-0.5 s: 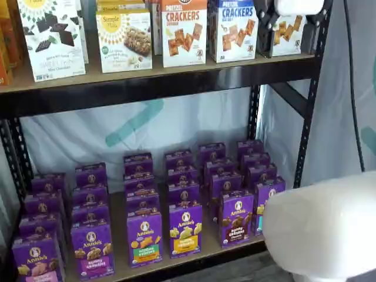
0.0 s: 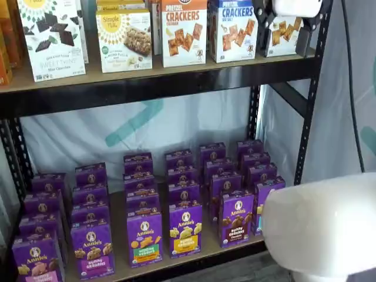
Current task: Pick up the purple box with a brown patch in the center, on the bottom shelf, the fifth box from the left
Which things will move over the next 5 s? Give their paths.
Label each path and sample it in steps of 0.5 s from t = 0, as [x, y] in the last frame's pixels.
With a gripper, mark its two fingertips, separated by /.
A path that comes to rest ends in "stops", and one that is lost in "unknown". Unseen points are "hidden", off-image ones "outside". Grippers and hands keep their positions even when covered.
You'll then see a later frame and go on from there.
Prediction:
white gripper with black fingers: [260, 54]/[301, 56] [256, 75]/[295, 76] [252, 97]/[289, 97] [249, 121]/[283, 120] [245, 152]/[277, 149] [240, 176]/[270, 172] [237, 191]/[266, 187] [230, 201]/[258, 196] [229, 210]/[256, 206] [234, 216]/[260, 211] [232, 204]/[258, 200]

